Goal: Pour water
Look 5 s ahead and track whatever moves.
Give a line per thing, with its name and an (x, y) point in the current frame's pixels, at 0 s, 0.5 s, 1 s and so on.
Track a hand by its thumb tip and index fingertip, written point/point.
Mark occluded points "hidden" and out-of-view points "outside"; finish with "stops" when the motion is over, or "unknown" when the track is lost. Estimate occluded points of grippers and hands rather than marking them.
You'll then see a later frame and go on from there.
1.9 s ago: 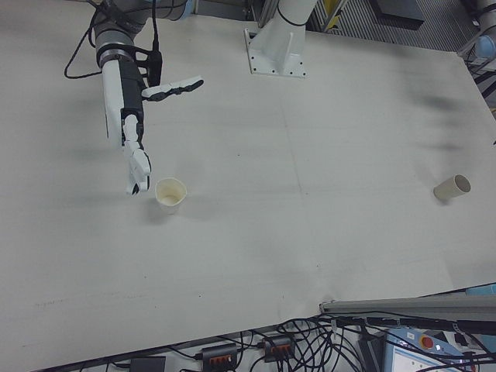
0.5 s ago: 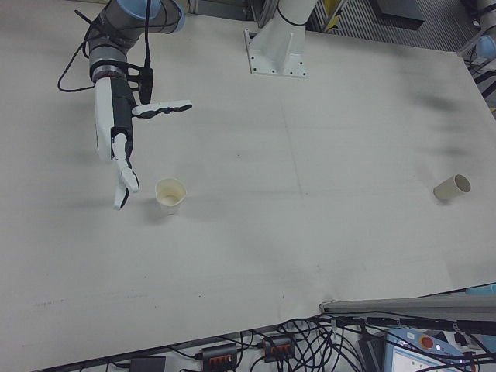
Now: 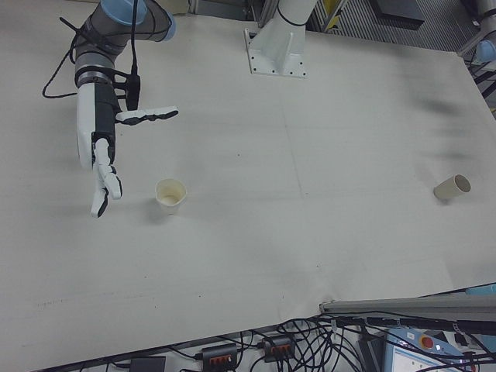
left robot hand: (177, 111)/(119, 198) (165, 148)/(106, 228) (173, 157)/(119, 236) (182, 147)/(133, 229) (182, 141)/(133, 224) (180, 137)/(132, 221) (177, 136)/(129, 222) (177, 135)/(128, 222) (176, 135)/(128, 222) (175, 136)/(127, 222) (176, 141)/(130, 224)
right robot hand: outside outside (491, 112)/(494, 151) (482, 122)/(494, 165) (467, 137)/(492, 187) (456, 150)/(489, 204) (451, 158)/(483, 210) (446, 162)/(472, 210) (444, 168)/(462, 206) (443, 175)/(454, 197) (446, 175)/(455, 193)

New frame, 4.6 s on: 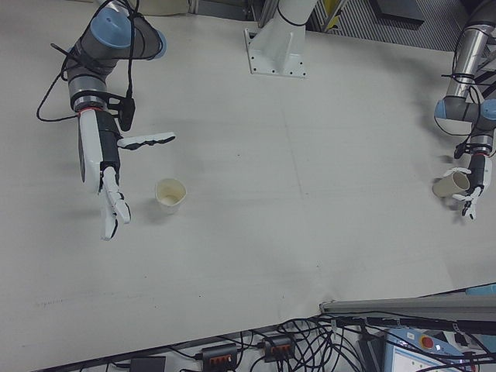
white paper cup: (171, 195) (171, 195) (171, 195) (171, 195) (171, 195) (171, 195) (172, 195) (172, 194) (173, 194) (176, 192) (180, 189)
beige paper cup: (451, 185) (456, 182) (461, 179) (466, 176) (468, 173) (469, 172) stops
left robot hand: (175, 136)/(127, 222) (176, 141)/(131, 225) (176, 146)/(134, 227) (176, 152)/(137, 229) (175, 161)/(139, 233) (182, 165)/(154, 229) (189, 169)/(169, 226) (194, 171)/(180, 224) (193, 171)/(176, 228) (194, 173)/(180, 222) (196, 176)/(187, 208)
right robot hand: (443, 176)/(453, 196) (446, 174)/(456, 193) (449, 173)/(458, 190) (452, 171)/(461, 186) (454, 168)/(464, 184) (455, 167)/(465, 182) stops

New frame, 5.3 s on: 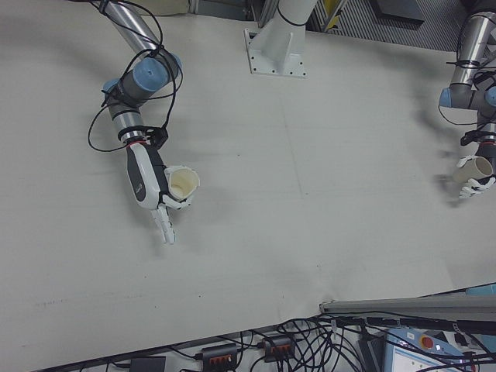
white paper cup: (183, 187) (211, 174) (239, 162) (268, 147) (309, 109) (332, 87) hidden hidden hidden (179, 172) hidden
beige paper cup: (472, 170) (427, 162) (382, 153) (340, 145) (322, 134) (312, 128) (312, 128) (314, 128) (368, 149) (422, 170) (451, 177)
left robot hand: (198, 178)/(191, 201) (219, 165)/(221, 191) (241, 151)/(251, 182) (265, 135)/(283, 168) (309, 96)/(330, 118) (327, 73)/(348, 89) (310, 71)/(330, 88) (292, 69)/(310, 88) (250, 103)/(260, 132) (207, 137)/(209, 176) (186, 160)/(180, 204)
right robot hand: (457, 166)/(467, 181) (414, 156)/(420, 171) (370, 145)/(373, 161) (330, 135)/(329, 151) (311, 126)/(310, 140) (301, 121)/(299, 133) (302, 120)/(299, 133) (304, 120)/(301, 134) (356, 141)/(357, 156) (409, 163)/(414, 178) (438, 171)/(445, 186)

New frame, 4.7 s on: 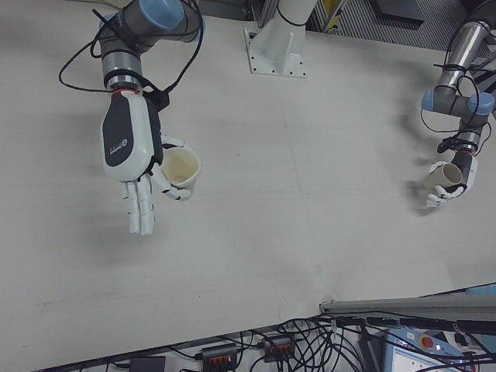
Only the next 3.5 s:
beige paper cup: (443, 177) (456, 176) (470, 175) (478, 174) (480, 174) (476, 174) (473, 175) (470, 175)
left robot hand: (191, 150)/(190, 193) (183, 165)/(174, 210) (175, 180)/(158, 228) (172, 185)/(151, 236) stops
right robot hand: (429, 171)/(436, 187) (443, 171)/(451, 185) (456, 170)/(466, 184) (463, 170)/(474, 183) (465, 170)/(477, 183) (461, 170)/(472, 184) (458, 171)/(468, 184) (455, 171)/(464, 184)

